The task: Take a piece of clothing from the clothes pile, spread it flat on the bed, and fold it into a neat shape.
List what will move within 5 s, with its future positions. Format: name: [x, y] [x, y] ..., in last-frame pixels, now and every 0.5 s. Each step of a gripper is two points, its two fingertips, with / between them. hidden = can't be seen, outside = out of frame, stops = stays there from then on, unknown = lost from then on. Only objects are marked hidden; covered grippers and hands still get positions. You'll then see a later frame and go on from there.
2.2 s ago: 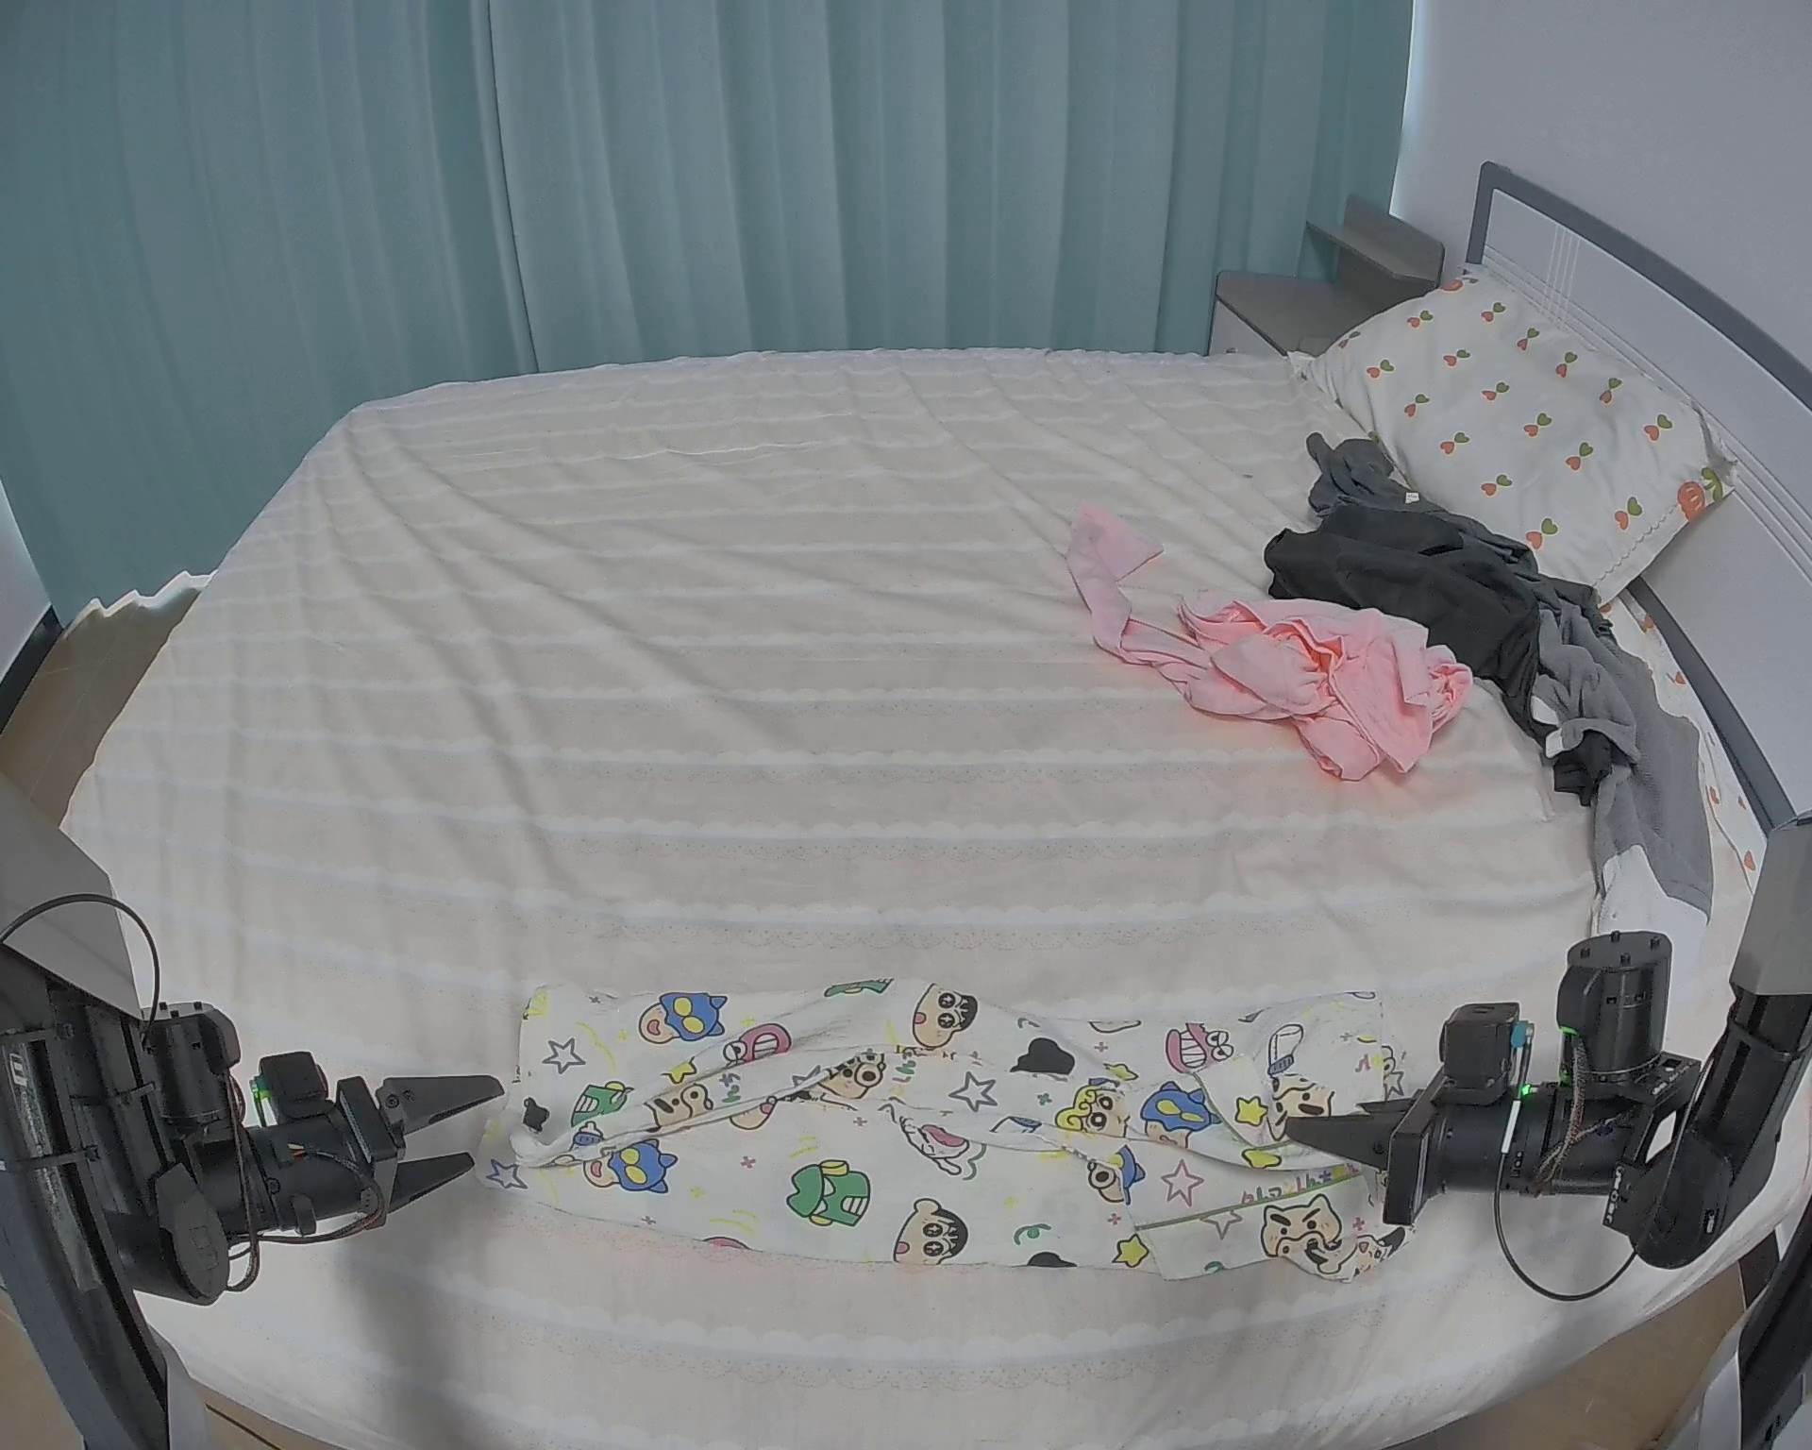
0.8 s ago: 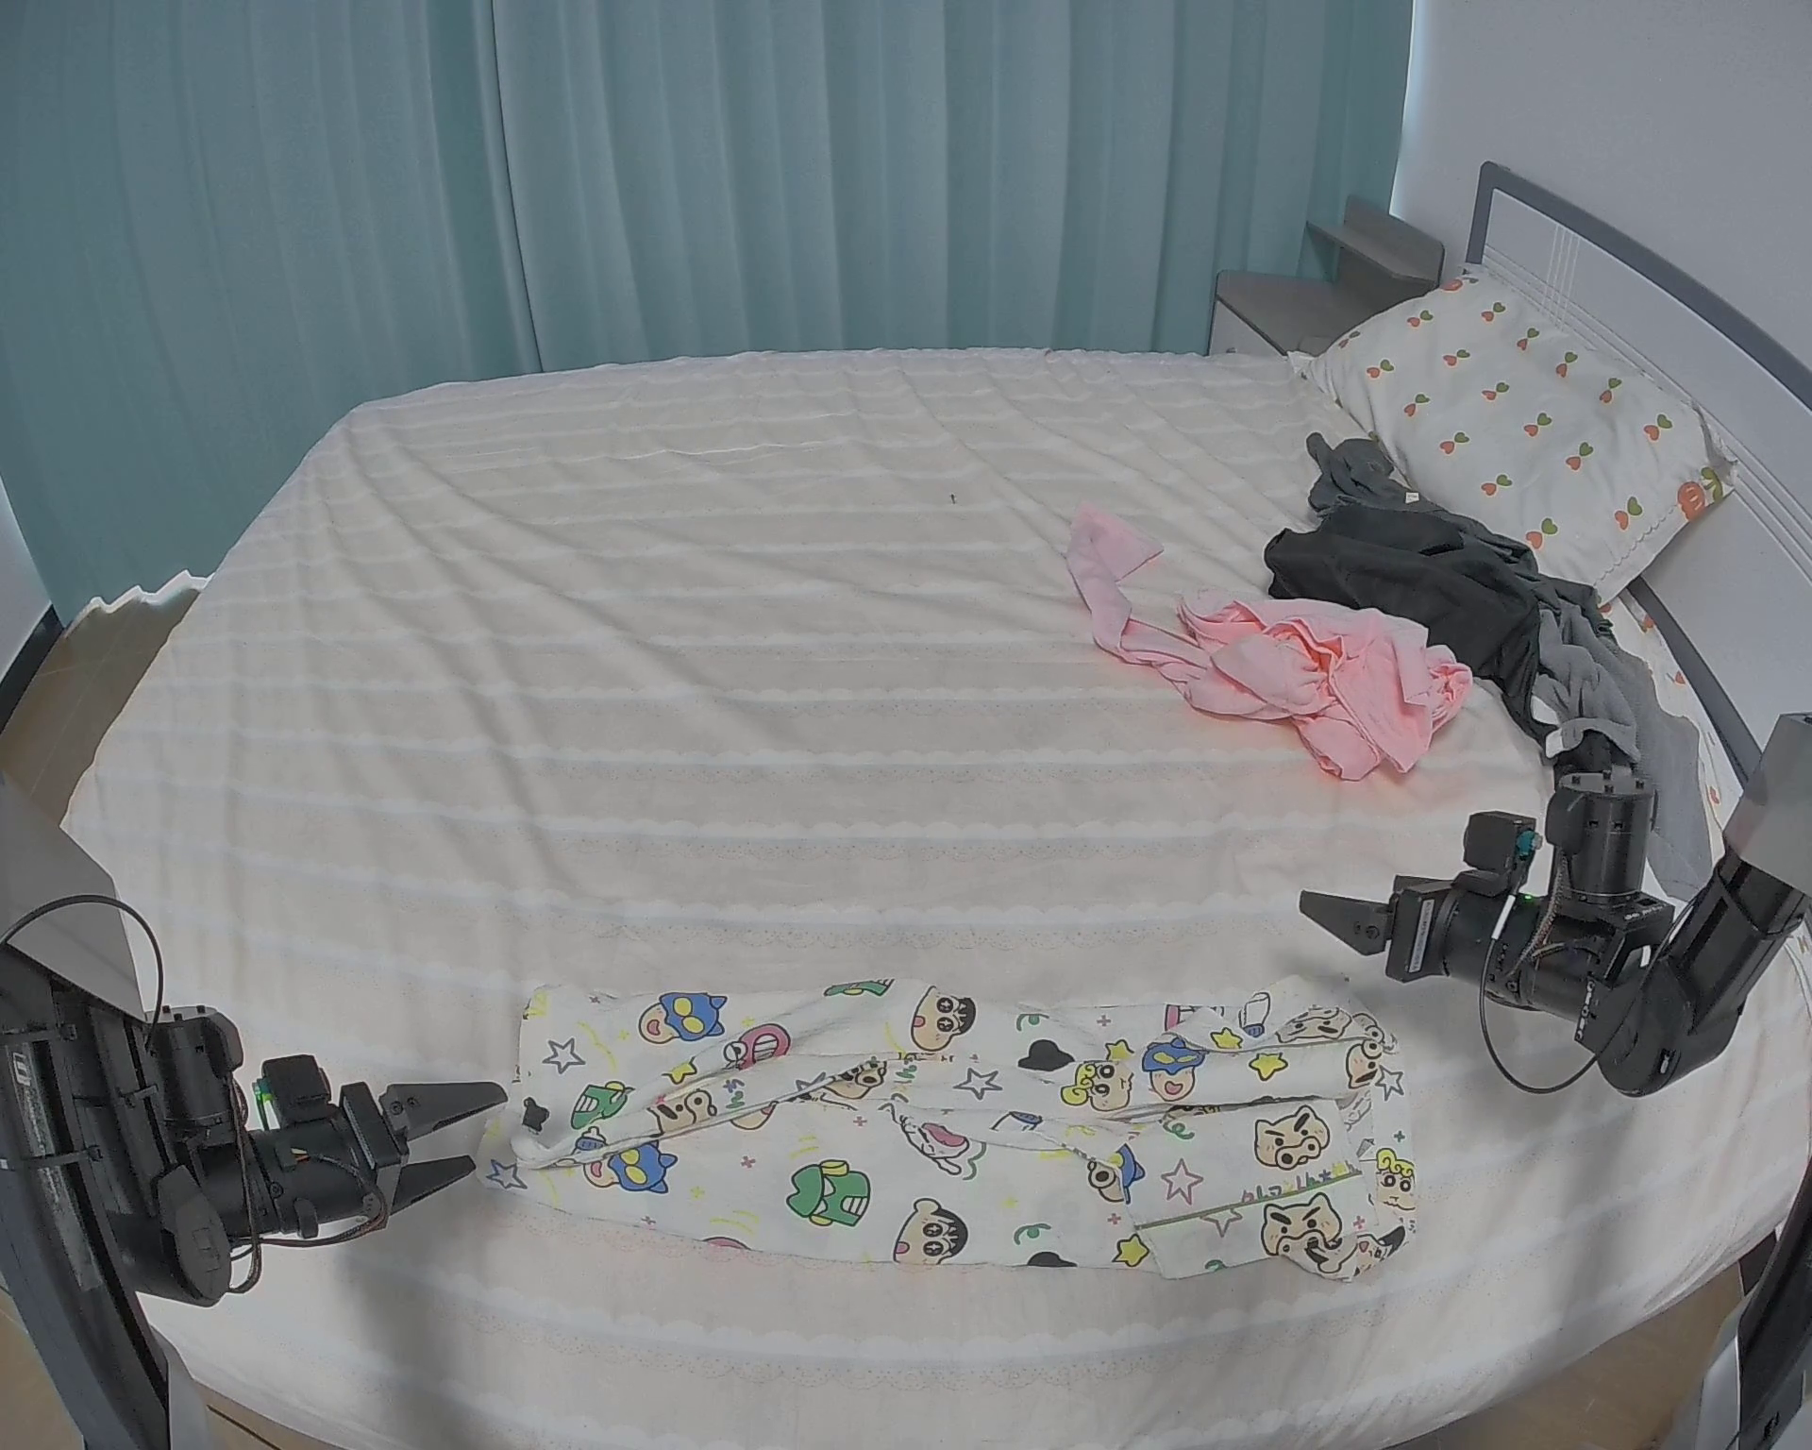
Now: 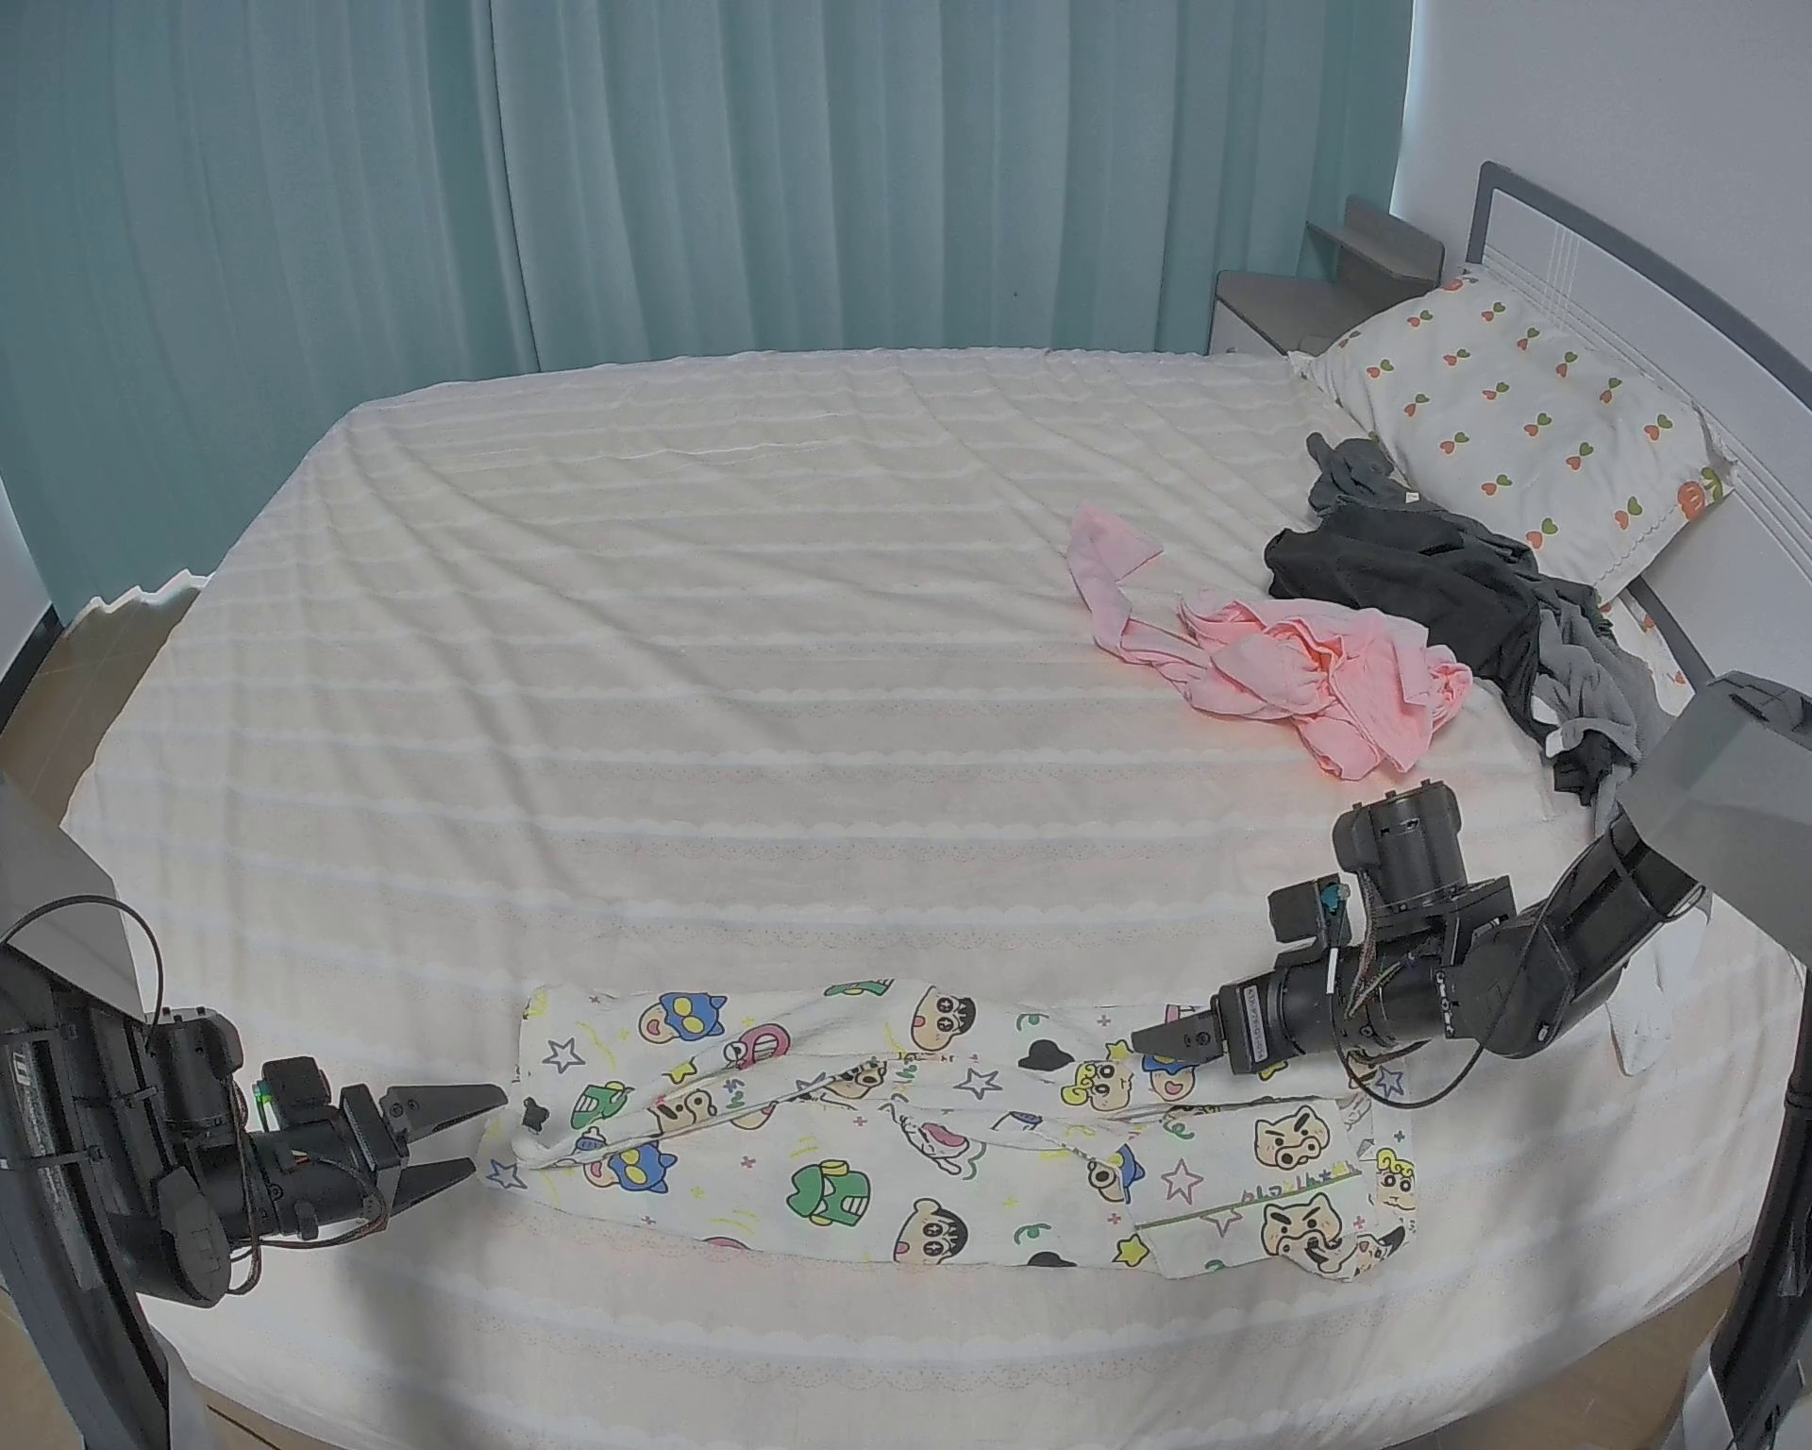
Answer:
robot's left gripper: [469, 1163]/[498, 1095] [469, 1164]/[498, 1096] [470, 1164]/[498, 1097] [470, 1165]/[500, 1099] [470, 1166]/[500, 1100] [470, 1168]/[500, 1102] [455, 1132]/[501, 1063] [511, 1117]/[594, 1054] [508, 1013]/[607, 969] [538, 1075]/[639, 1042] [519, 1089]/[620, 1056]
robot's right gripper: [1137, 1038]/[1239, 1003] [1184, 1039]/[1198, 1034] [1193, 1052]/[1218, 1042] [1156, 1081]/[1241, 1045] [1188, 1050]/[1193, 1048] [1166, 1104]/[1187, 1090] [1173, 1109]/[1272, 1048] [1312, 1106]/[1406, 1064] [1374, 1065]/[1460, 1024] stops

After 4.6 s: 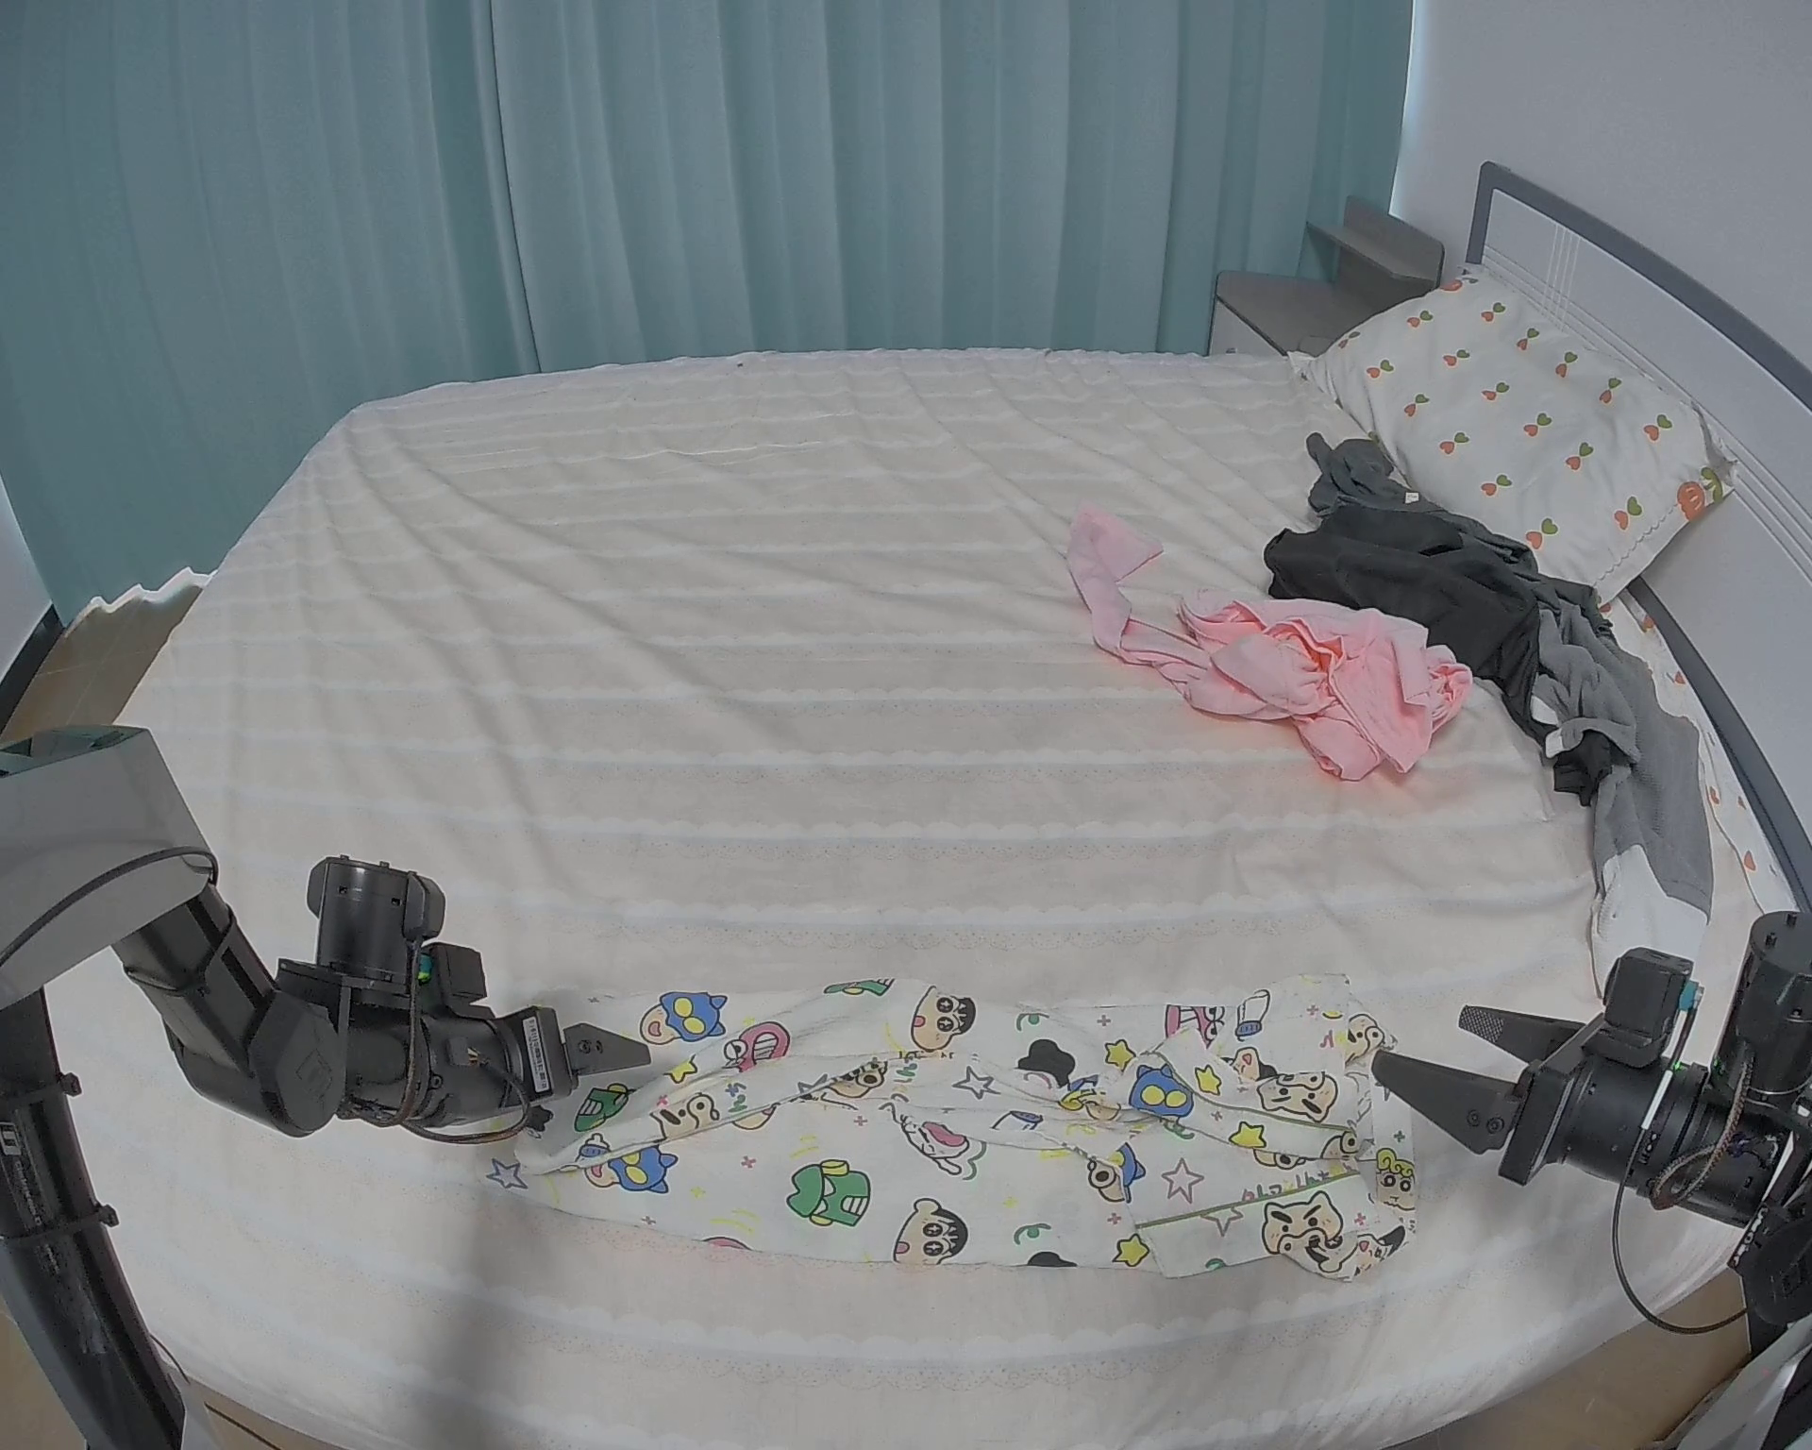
white cartoon-print garment: [963, 1124] [963, 1124] [963, 1124] [963, 1124] [960, 1122] [955, 1117] [954, 1118] [954, 1119] [954, 1120] [954, 1121] [925, 1120]
robot's left gripper: [542, 1087]/[644, 1056] [513, 1100]/[614, 1067] [518, 1113]/[619, 1082] [557, 1114]/[590, 1104] [555, 1052]/[560, 1050] [537, 955]/[542, 953] [532, 989]/[536, 987] [485, 1023]/[575, 984] [519, 1053]/[615, 1025] [582, 1076]/[592, 1073] [535, 1063]/[542, 1061]

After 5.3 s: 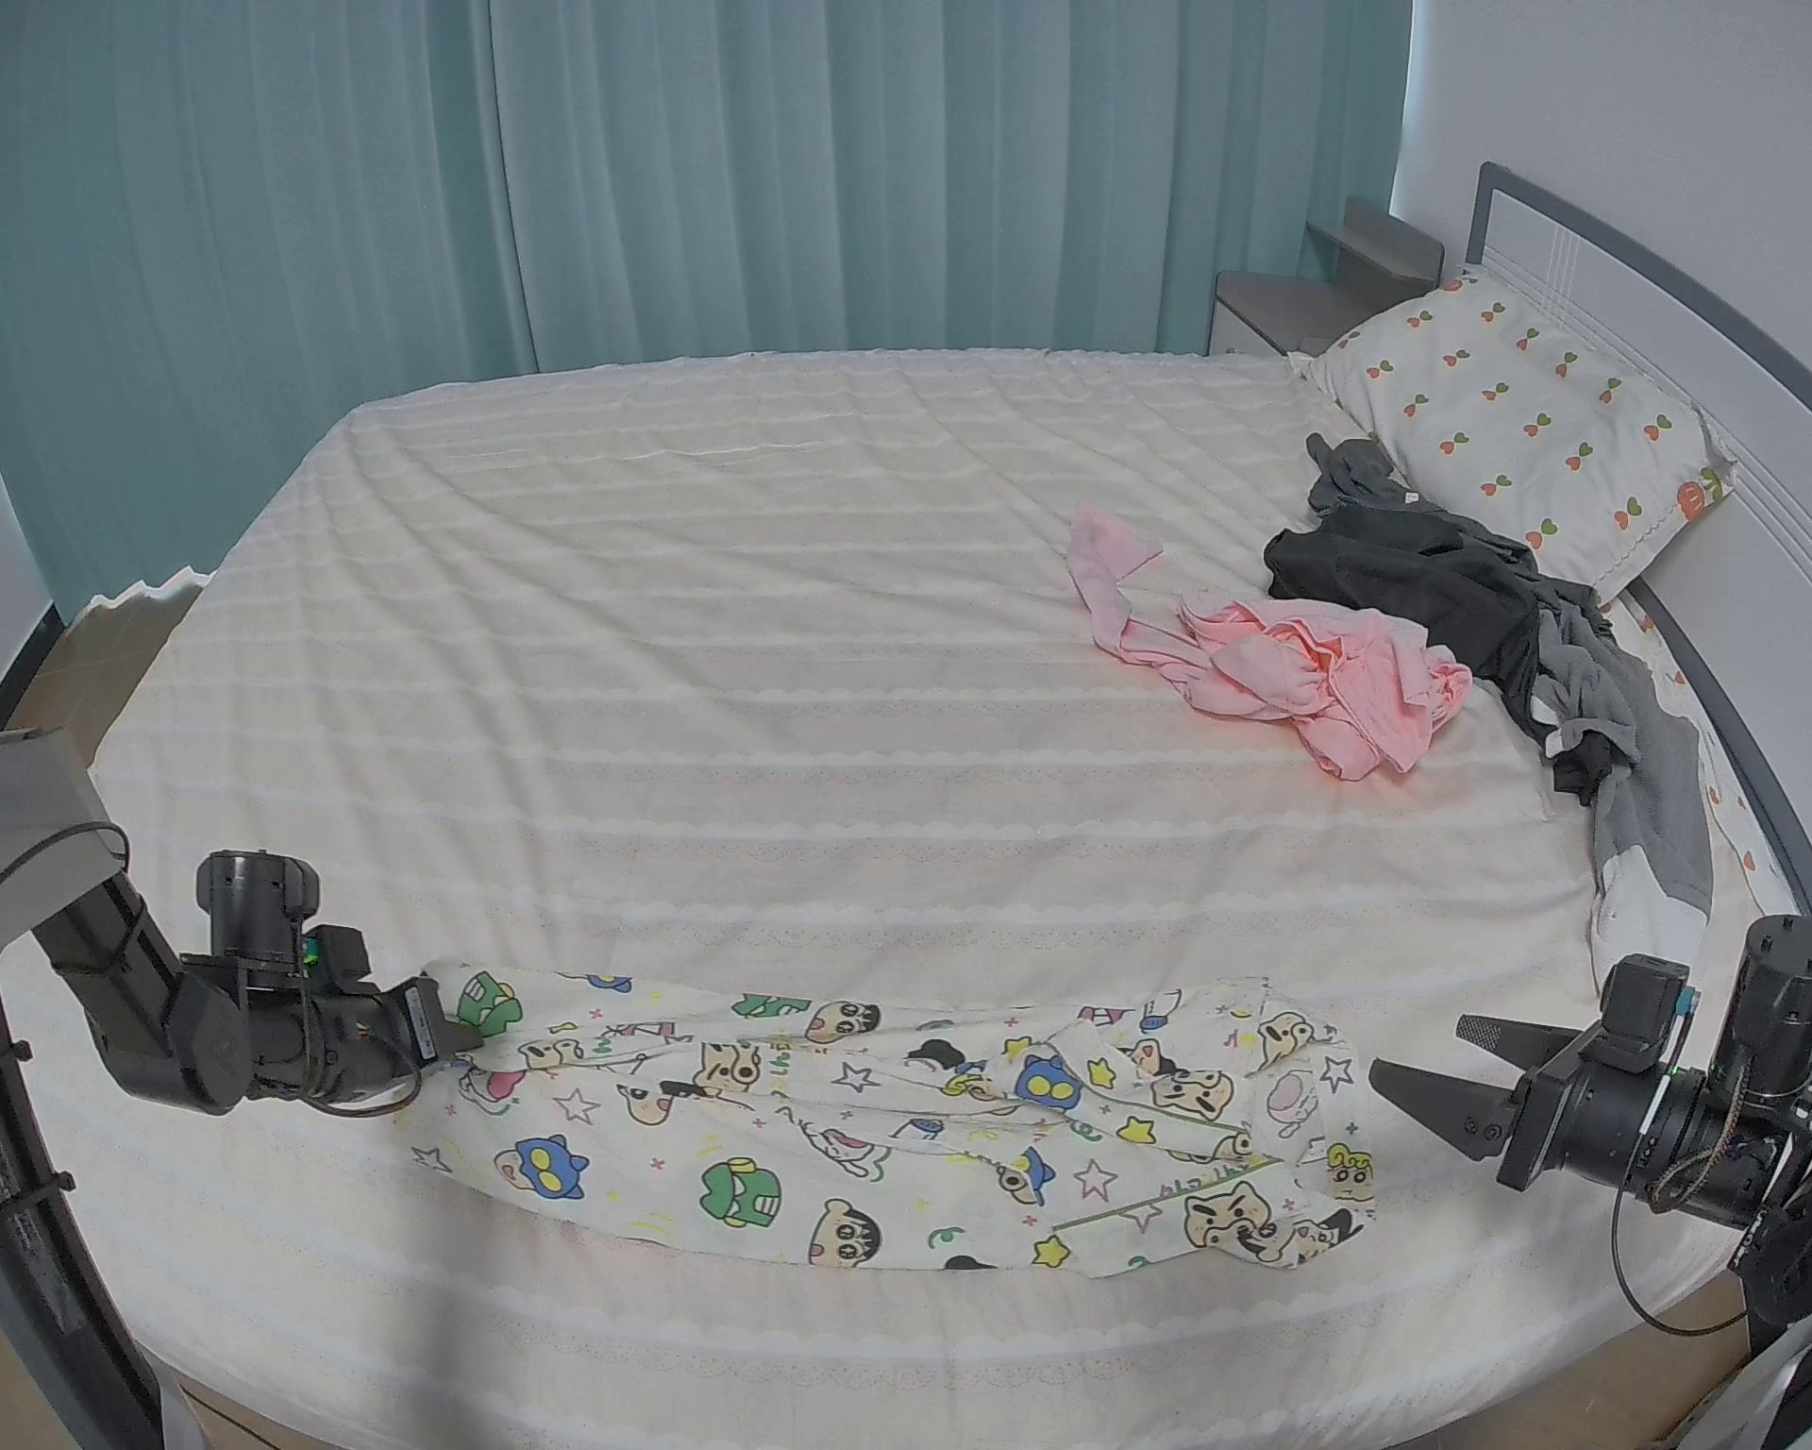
white cartoon-print garment: [889, 1119] [736, 1107] [706, 1101] [743, 1095] [825, 1090] [862, 1093] [868, 1101] [875, 1110] [875, 1082] [873, 1056] [866, 1051]
robot's left gripper: [469, 1041]/[475, 1038] [318, 994]/[322, 990] [284, 959]/[288, 954] [523, 924]/[531, 920] [867, 951]/[877, 946] [973, 962]/[988, 956] [901, 967]/[1050, 903] [690, 1056]/[819, 982] [579, 1144]/[666, 1052] [582, 1166]/[658, 1070] [575, 1180]/[649, 1086]
robot's right gripper: [1378, 1068]/[1462, 1027] [1378, 1068]/[1462, 1028] [1379, 1070]/[1461, 1030] [1382, 1068]/[1464, 1028] [1382, 1068]/[1463, 1028] [1383, 1067]/[1464, 1027] [1381, 1069]/[1463, 1028] [1372, 1086]/[1454, 1043] [1278, 1124]/[1364, 1059] [1215, 1169]/[1305, 1106] [1159, 1177]/[1251, 1111]

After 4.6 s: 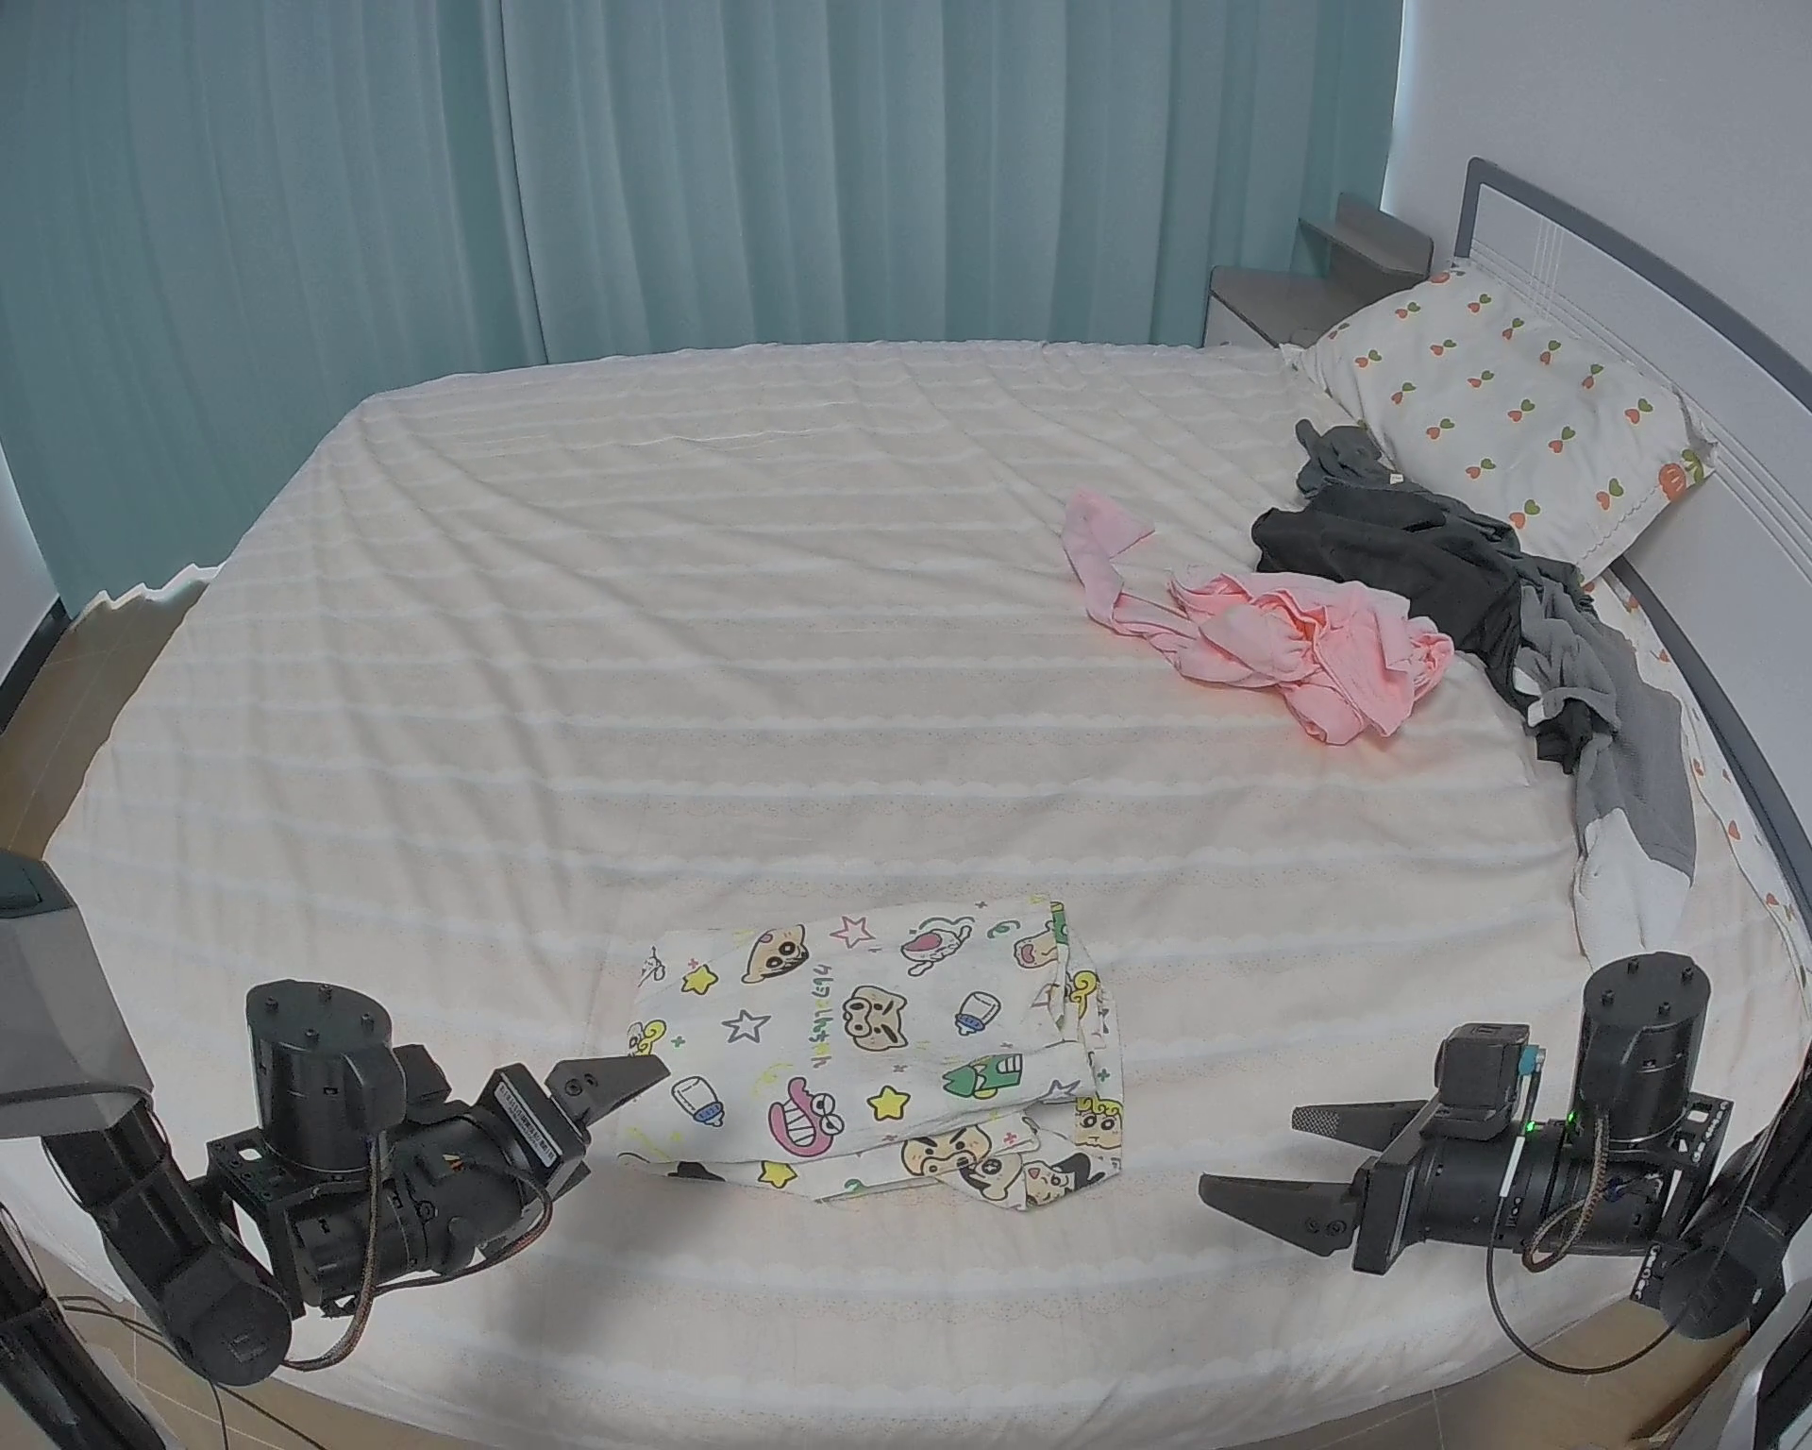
white cartoon-print garment: [872, 1051] [865, 1051] [925, 1058] [941, 1063] [943, 1068] stops
robot's left gripper: [583, 1164]/[658, 1069] [572, 1181]/[645, 1088] [566, 1187]/[635, 1091] [565, 1186]/[634, 1091] [563, 1188]/[631, 1092] [562, 1188]/[631, 1093] [563, 1190]/[631, 1095] [598, 1073]/[683, 998] [682, 1079]/[781, 1026] [728, 1089]/[827, 1041] [777, 1079]/[847, 1040]
robot's right gripper: [1206, 1182]/[1298, 1119] [1151, 1168]/[1244, 1105] [1096, 1109]/[1193, 1066] [1113, 1051]/[1208, 1023] [1105, 1076]/[1129, 1069] [1153, 1124]/[1158, 1122] [1155, 1207]/[1184, 1193] [1168, 1166]/[1263, 1133] [1125, 1048]/[1218, 1045] [1093, 1051]/[1184, 1056] [1092, 1084]/[1109, 1085]

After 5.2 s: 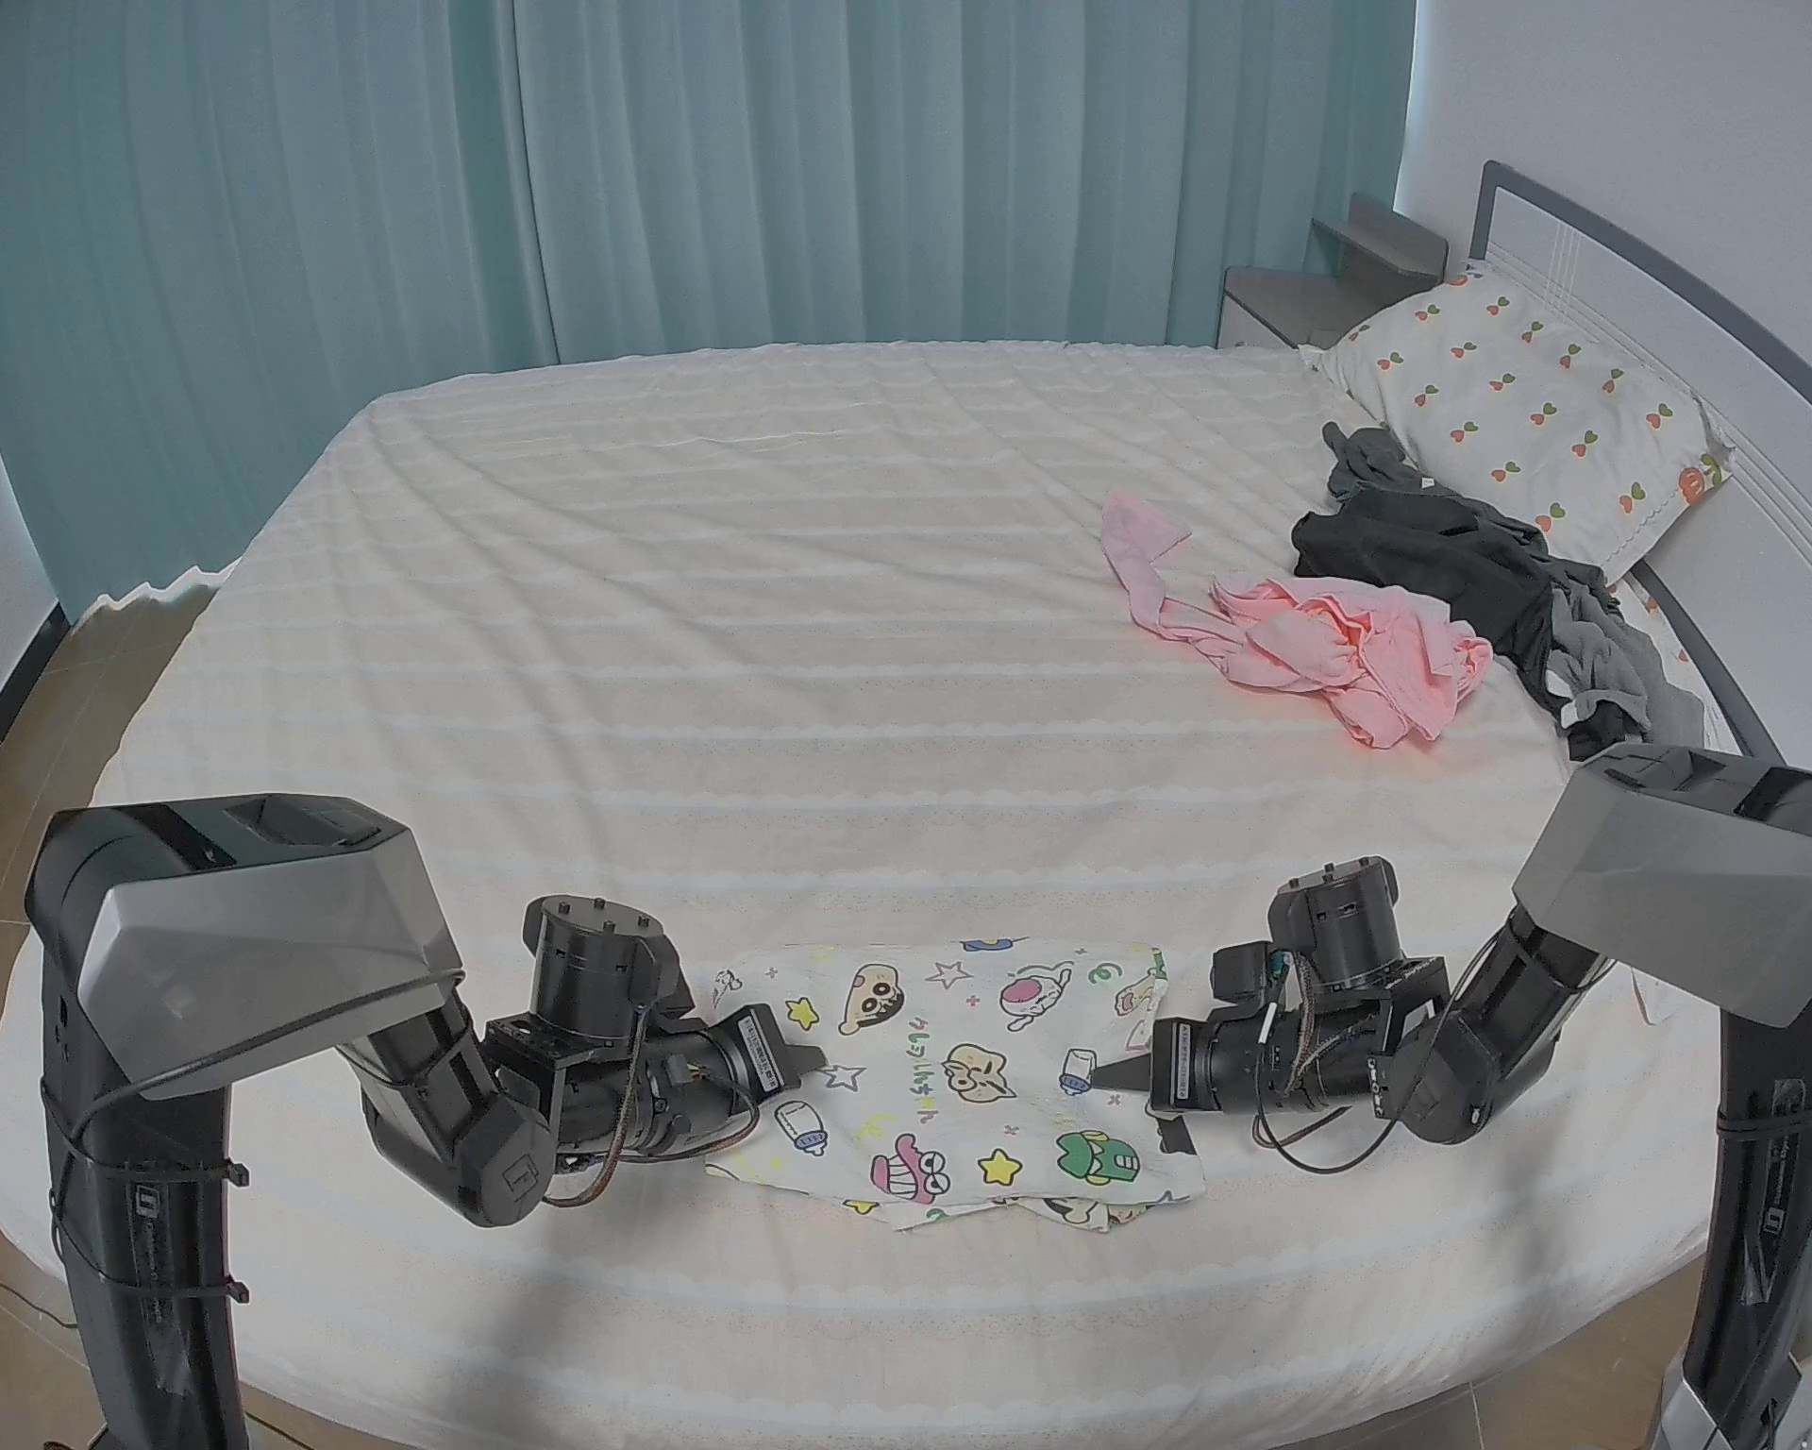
white cartoon-print garment: [948, 1076] [946, 1073] [997, 1065] [1059, 1065] [1047, 1099] [1025, 1128] [997, 1145] [984, 1150] stops
robot's left gripper: [806, 1061]/[816, 1056] [794, 1050]/[804, 1043] [863, 1022]/[875, 1015] [923, 1017]/[936, 1010] [919, 1056]/[932, 1050] [870, 1088]/[882, 1082] [822, 1140]/[839, 1134] [742, 1207]/[873, 1167] [678, 1209]/[808, 1174] [523, 1016]/[642, 958] [227, 980]/[317, 952]
robot's right gripper: [1096, 1076]/[1102, 1077] [1091, 1050]/[1097, 1052] [1118, 1020]/[1123, 1021] [1188, 1026]/[1193, 1027] [1188, 1079]/[1193, 1079] [1176, 1111]/[1181, 1111] [1171, 1152]/[1185, 1152] [1143, 1203]/[1238, 1198] [1177, 1172]/[1274, 1166] [1346, 1002]/[1441, 989] [1632, 1008]/[1707, 976]

